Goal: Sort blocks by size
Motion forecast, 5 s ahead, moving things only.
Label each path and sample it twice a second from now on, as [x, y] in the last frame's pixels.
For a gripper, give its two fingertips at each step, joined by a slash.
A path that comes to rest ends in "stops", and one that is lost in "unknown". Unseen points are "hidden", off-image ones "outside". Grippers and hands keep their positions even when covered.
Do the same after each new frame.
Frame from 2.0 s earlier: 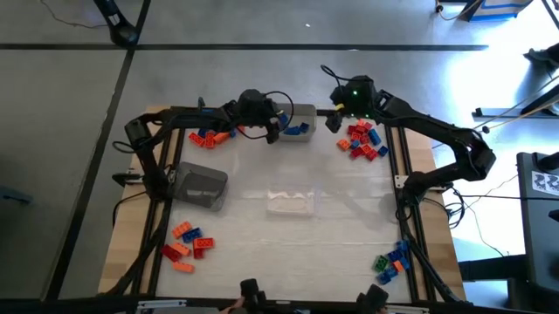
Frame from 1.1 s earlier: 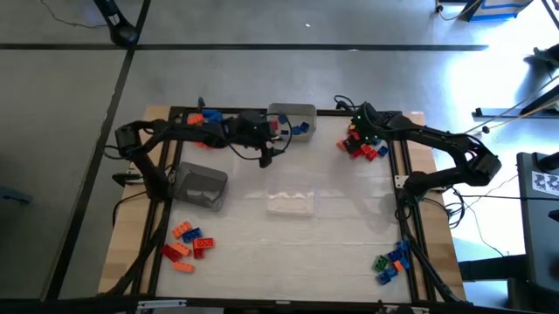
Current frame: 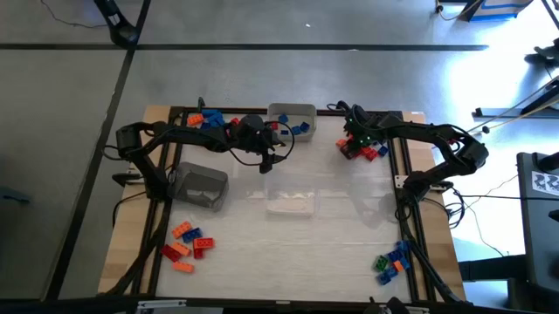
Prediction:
small blue block: hidden hidden [313, 114] [309, 121] [301, 128] stops
robot's right gripper: [352, 146]/[356, 142] [344, 132]/[349, 128] [314, 115]/[318, 111] [306, 119]/[312, 113] [328, 122]/[336, 112] [359, 137]/[370, 128] [364, 150]/[372, 143] [361, 149]/[368, 143] [354, 150]/[361, 143] [355, 151]/[362, 143] [362, 152]/[370, 146]

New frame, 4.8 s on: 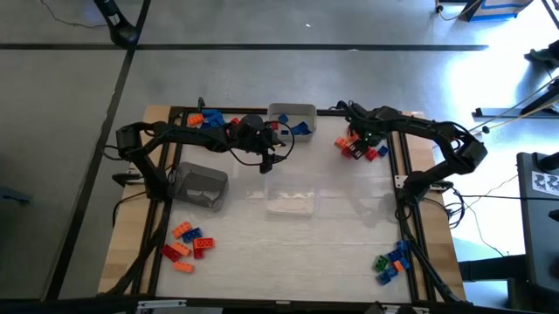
small orange block: hidden hidden hidden hidden hidden hidden [305, 111] [295, 115] stops
robot's left gripper: [286, 147]/[286, 158] [286, 147]/[286, 158] [286, 147]/[286, 158] [286, 147]/[286, 158] [285, 147]/[286, 158] [276, 142]/[277, 153] [271, 134]/[273, 146] stops
robot's right gripper: [363, 149]/[370, 143] [363, 150]/[370, 144] [363, 151]/[370, 145] [362, 153]/[368, 148] [356, 144]/[361, 140] [320, 120]/[324, 116] [299, 114]/[302, 109] [297, 114]/[304, 107] [321, 119]/[329, 107] [356, 126]/[368, 116] [353, 136]/[366, 130]

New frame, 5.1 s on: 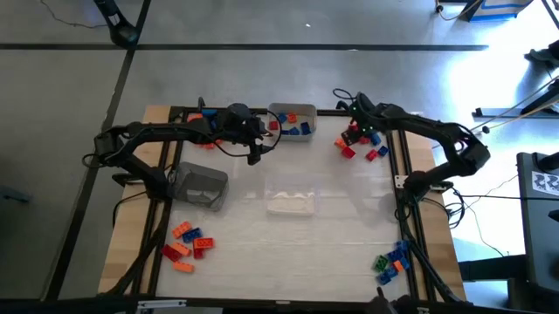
small orange block: hidden hidden hidden hidden hidden [313, 113] [304, 111] [297, 122] stops
robot's right gripper: [352, 137]/[365, 131] [347, 139]/[359, 134] [346, 138]/[358, 134] [346, 139]/[355, 136] [343, 134]/[349, 130] [316, 121]/[321, 116] [298, 113]/[303, 108] [299, 117]/[307, 108] [337, 118]/[349, 108] [346, 124]/[358, 117] [341, 129]/[352, 123]

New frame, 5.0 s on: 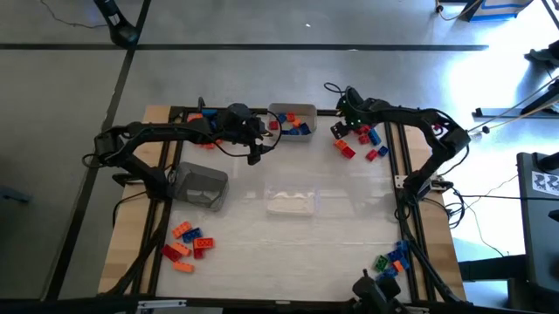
small red block: hidden hidden hidden hidden [302, 115] [304, 121] [305, 126] stops
robot's right gripper: [341, 129]/[352, 123] [342, 132]/[351, 126] [343, 125]/[348, 122] [314, 111]/[319, 106] [296, 117]/[300, 111] [297, 117]/[305, 108] [328, 116]/[338, 105] [353, 128]/[363, 120] [359, 128]/[364, 125] stops

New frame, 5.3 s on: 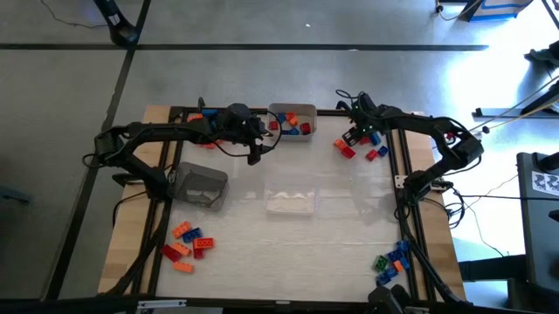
small red block: hidden hidden hidden hidden hidden hidden hidden hidden [320, 114] [301, 117] [286, 132]
robot's right gripper: [353, 136]/[359, 132] [351, 138]/[357, 134] [349, 134]/[360, 127] [351, 136]/[363, 129] [345, 137]/[356, 130] [347, 139]/[358, 131] [350, 141]/[356, 136] [347, 130]/[352, 125] [316, 118]/[320, 113] [298, 120]/[301, 115] [296, 121]/[304, 112]

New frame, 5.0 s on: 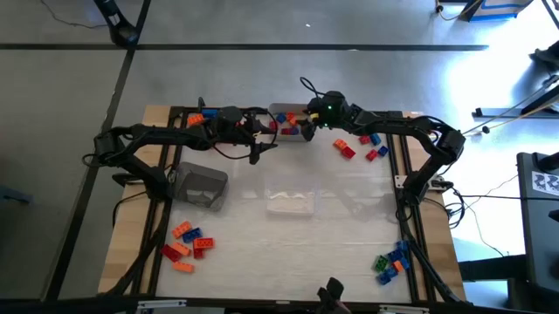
long red block: hidden hidden hidden hidden hidden hidden hidden [246, 135] hidden [259, 144] [277, 163]
robot's left gripper: [276, 134]/[277, 146] [275, 135]/[277, 146] [272, 136]/[274, 147] [244, 112]/[251, 121] [234, 117]/[242, 124] [237, 124]/[244, 131] [246, 139]/[250, 148] [244, 134]/[252, 141] [244, 136]/[252, 144] [267, 141]/[271, 151] [282, 159]/[281, 172]
robot's right gripper: [296, 121]/[304, 112] [307, 120]/[314, 109] [315, 132]/[322, 122] [319, 139]/[326, 129] stops

